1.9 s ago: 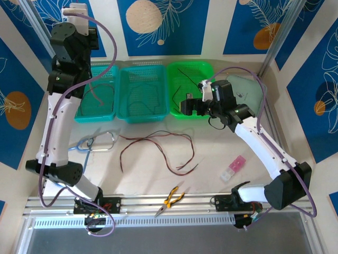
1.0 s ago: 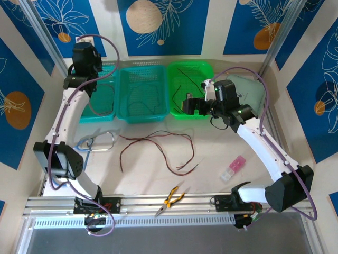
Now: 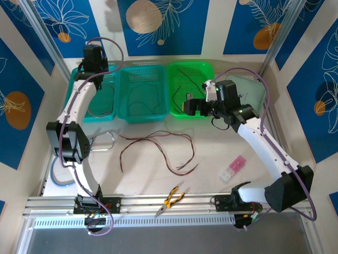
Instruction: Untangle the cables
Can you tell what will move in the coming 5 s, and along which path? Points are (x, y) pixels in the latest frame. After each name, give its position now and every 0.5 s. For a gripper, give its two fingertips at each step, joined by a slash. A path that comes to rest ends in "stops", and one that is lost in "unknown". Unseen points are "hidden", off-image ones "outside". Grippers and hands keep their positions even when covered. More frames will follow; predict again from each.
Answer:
red wire: (95, 99) (97, 92) (97, 97) (98, 99) (99, 97) (93, 103) (93, 102) (98, 89) (97, 98) (95, 101) (94, 103)
robot's left gripper: (95, 62)/(95, 62) (91, 44)/(91, 44) (101, 67)/(101, 67) (114, 68)/(114, 68) (121, 65)/(121, 65) (100, 75)/(100, 75) (99, 73)/(100, 73) (103, 53)/(103, 53) (106, 68)/(106, 67) (99, 82)/(100, 82) (96, 86)/(101, 81)
robot's right gripper: (185, 106)/(202, 105) (186, 106)/(202, 105) (187, 108)/(204, 107) (188, 113)/(205, 111) (189, 112)/(205, 111) (189, 113)/(205, 112) (188, 114)/(205, 113) (188, 114)/(204, 113) (188, 115)/(205, 114) (189, 116)/(205, 115) (189, 117)/(206, 117)

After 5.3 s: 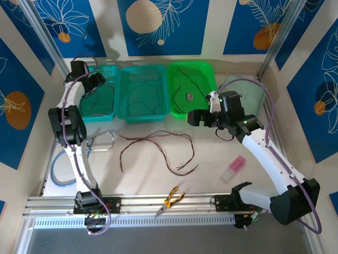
robot's left gripper: (94, 89)/(103, 81) (92, 87)/(105, 82) (90, 111)/(106, 105) (98, 120)/(112, 112) (97, 117)/(111, 109) (97, 116)/(110, 107) (99, 112)/(111, 103) (101, 109)/(113, 101) (96, 104)/(110, 96) (97, 103)/(111, 96) (108, 110)/(123, 106)
robot's right gripper: (189, 117)/(206, 117) (189, 118)/(205, 118) (188, 120)/(204, 120) (189, 121)/(205, 121) (191, 121)/(207, 121) (191, 122)/(207, 122) (192, 122)/(208, 122) (192, 122)/(208, 122) (193, 122)/(209, 122) (193, 122)/(210, 122) (193, 138)/(208, 142)

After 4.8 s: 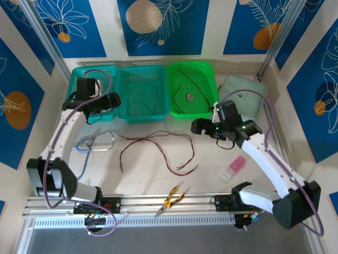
red wire: (157, 155) (157, 155) (157, 155) (157, 155) (157, 155) (156, 155) (154, 154) (151, 146) (149, 138) stops
black wire: (157, 154) (157, 154) (157, 154) (157, 154) (157, 154) (156, 155) (154, 153) (151, 146) (150, 138) stops
robot's left gripper: (103, 107)/(118, 101) (122, 126)/(136, 124) (128, 129)/(141, 128) (130, 130)/(143, 130) (131, 131)/(144, 130) (130, 131)/(144, 131) (129, 133)/(143, 132) (134, 118)/(146, 118) (147, 116)/(157, 118) (158, 115)/(164, 121) (166, 116)/(170, 121)
robot's right gripper: (194, 128)/(211, 131) (197, 155)/(209, 160) (196, 165)/(205, 169) (195, 166)/(200, 169) (195, 167)/(199, 168) (197, 168)/(198, 168) (193, 158)/(193, 158) (191, 135)/(191, 135) (186, 111)/(186, 111) (183, 101)/(183, 101) (180, 102)/(181, 102)

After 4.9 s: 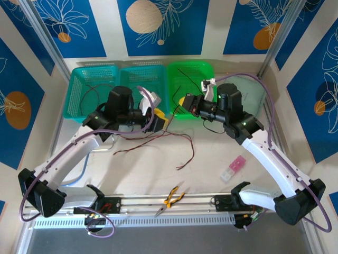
red wire: (151, 136) (151, 137) (152, 135) (151, 136) (152, 137) (151, 137) (150, 117) (145, 108) (146, 112) (146, 118) (142, 118)
black wire: (151, 135) (151, 136) (152, 135) (151, 136) (153, 135) (158, 135) (167, 117) (195, 99) (210, 92) (220, 85) (233, 74)
robot's left gripper: (164, 116)/(168, 122) (172, 118)/(174, 120) (173, 119)/(175, 122) (171, 117)/(175, 122) (172, 118)/(172, 119) (168, 116)/(169, 117) (138, 89)/(138, 90) (110, 89)/(110, 89) (99, 111)/(99, 112) (97, 131)/(98, 131) (94, 136)/(94, 136)
robot's right gripper: (181, 102)/(181, 102) (180, 102)/(180, 102) (181, 102)/(181, 102) (180, 102)/(180, 102) (184, 100)/(184, 100) (197, 101)/(197, 101) (215, 90)/(215, 90) (248, 74)/(248, 74) (285, 54)/(285, 54) (324, 26)/(324, 26) outside

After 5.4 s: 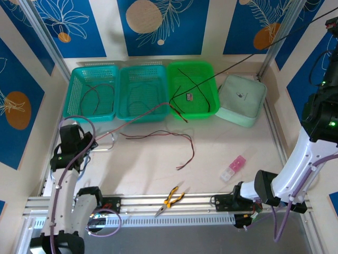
red wire: (139, 119) (137, 134) (136, 134) (129, 140) (123, 145) (120, 138) (116, 125) (111, 117) (110, 115) (109, 115) (107, 113)
black wire: (244, 65) (266, 76) (264, 76) (274, 76) (281, 76) (270, 74) (249, 68) (226, 60) (204, 67) (194, 84) (188, 95)
robot's left gripper: (89, 139)/(89, 139) (82, 144)/(82, 143) (80, 142)/(81, 142) (73, 146)/(73, 146) (70, 148)/(70, 148) (70, 126)/(70, 125) (73, 102)/(73, 102) (75, 88)/(75, 88) (78, 87)/(78, 87) (76, 88)/(76, 88) (75, 87)/(75, 86)
robot's right gripper: outside outside outside outside outside outside outside outside outside (216, 48)/(216, 49) (206, 83)/(206, 83)

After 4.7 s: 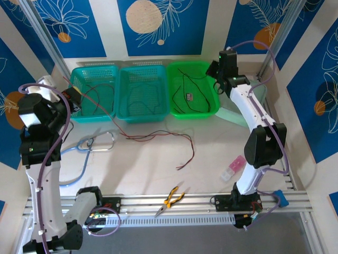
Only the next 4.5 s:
red wire: (108, 115) (107, 112) (107, 112) (105, 110) (91, 94) (81, 72) (72, 51) (96, 75) (105, 90) (104, 97)
black wire: (192, 91) (186, 98) stops
robot's left gripper: (76, 89)/(76, 89) (75, 87)/(75, 87) (76, 87)/(76, 87) (74, 84)/(74, 84) (66, 67)/(66, 67) (46, 29)/(46, 29) (47, 12)/(48, 12) (80, 37)/(81, 37) (92, 59)/(92, 59) (94, 81)/(95, 81)
robot's right gripper: (215, 67)/(215, 67) (203, 89)/(203, 89) (199, 99)/(199, 99) (195, 100)/(202, 102) (196, 79)/(210, 84) (197, 74)/(211, 79) (197, 79)/(212, 84) (198, 81)/(212, 87) (199, 83)/(214, 88) (201, 87)/(215, 93)

